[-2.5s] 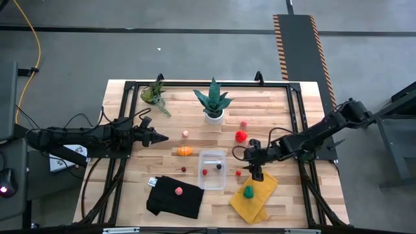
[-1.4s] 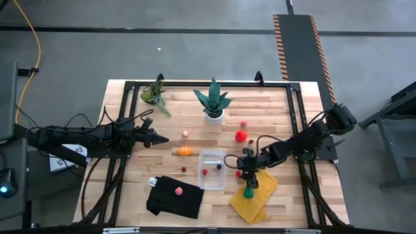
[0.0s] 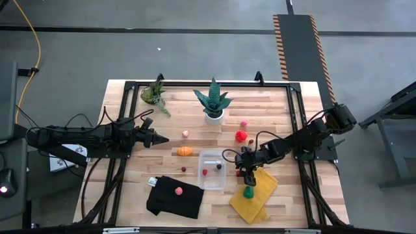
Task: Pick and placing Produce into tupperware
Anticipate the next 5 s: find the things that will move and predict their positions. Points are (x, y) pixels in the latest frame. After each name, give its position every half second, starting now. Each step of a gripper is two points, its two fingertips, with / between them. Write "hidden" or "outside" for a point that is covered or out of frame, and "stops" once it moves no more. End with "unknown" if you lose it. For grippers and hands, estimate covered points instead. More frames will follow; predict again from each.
red cherry: (239, 173) (239, 173) (239, 173) (238, 171) (238, 170) (238, 170) (237, 169) (237, 169) (238, 168) (239, 166) (241, 160)
robot's right gripper: (237, 176)/(236, 169) (237, 176)/(237, 170) (237, 176)/(237, 168) (238, 173)/(238, 165) (237, 173)/(237, 164) (237, 174)/(236, 166) (236, 172)/(236, 166) (236, 172)/(236, 166) (237, 171)/(237, 167) (238, 170)/(238, 166) (239, 163)/(239, 159)

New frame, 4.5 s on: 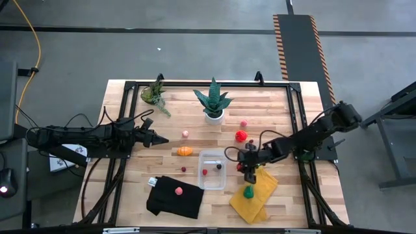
red cherry: (239, 166) (241, 160) (235, 145) (241, 124) (246, 104) (229, 113) (220, 131) hidden hidden hidden hidden
robot's right gripper: (238, 170)/(238, 166) (239, 163)/(239, 159) (233, 148)/(233, 145) (237, 128)/(235, 124) (242, 106)/(242, 101) (227, 118)/(227, 113) (218, 133)/(218, 128) (214, 151)/(214, 146) (209, 158)/(209, 154) (213, 167)/(213, 163) (214, 174)/(214, 170)

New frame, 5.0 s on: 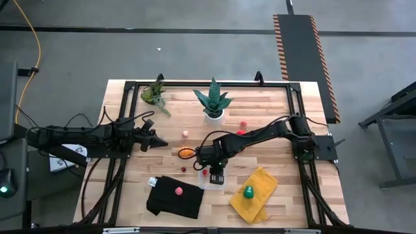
robot's left gripper: (168, 145)/(168, 145) (167, 146)/(167, 146) (167, 147)/(167, 147) (167, 147)/(167, 147) (167, 148)/(167, 148) (167, 148)/(167, 148) (166, 150)/(166, 150) (166, 150)/(166, 150) (165, 152)/(165, 152) stops
robot's right gripper: (214, 174)/(214, 170) (212, 174)/(213, 170) (211, 175)/(213, 168) (204, 165)/(206, 158) (217, 145)/(220, 138) (246, 152)/(251, 146) (259, 173)/(267, 171) (261, 187)/(270, 187) (245, 190)/(253, 188) (245, 194)/(257, 194) (244, 191)/(257, 192)

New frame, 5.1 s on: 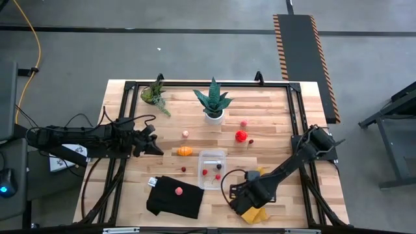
robot's left gripper: (163, 155)/(163, 155) (158, 161)/(158, 161) stops
robot's right gripper: (243, 194)/(256, 196) (250, 179)/(263, 182) (246, 185)/(259, 188) (244, 187)/(257, 190) (244, 190)/(256, 193) (244, 191)/(256, 193) stops

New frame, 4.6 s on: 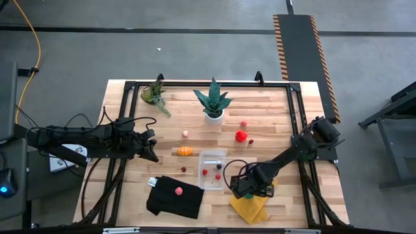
green bell pepper: (248, 192) (248, 192) (248, 192) (248, 192) hidden hidden hidden hidden (221, 145) (219, 144) hidden
robot's left gripper: (158, 162)/(158, 162) (158, 162)/(158, 162) (158, 162)/(158, 162) (158, 162)/(158, 162) (158, 162)/(158, 162) (158, 162)/(158, 162) (158, 161)/(158, 161) (160, 159)/(160, 159) (162, 156)/(162, 156) stops
robot's right gripper: (242, 191)/(254, 194) (242, 194)/(254, 196) (243, 194)/(254, 196) (243, 194)/(253, 196) (243, 195)/(253, 197) (245, 191)/(254, 193) (245, 186)/(254, 187) (229, 164)/(235, 164) (218, 150)/(222, 147) (216, 153)/(219, 148) (210, 163)/(215, 158)

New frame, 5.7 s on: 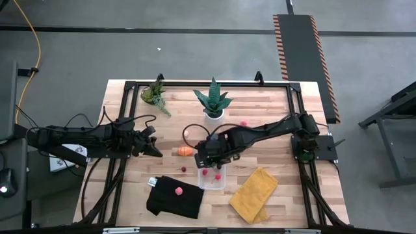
robot's right gripper: (206, 165)/(215, 163) (205, 169)/(215, 168) (205, 167)/(215, 168) (206, 169)/(216, 169) (207, 170)/(216, 170) (206, 170)/(216, 171) (206, 171)/(217, 171) (204, 162)/(215, 161) (212, 151)/(223, 150) (213, 149)/(225, 147) (247, 147)/(259, 147)

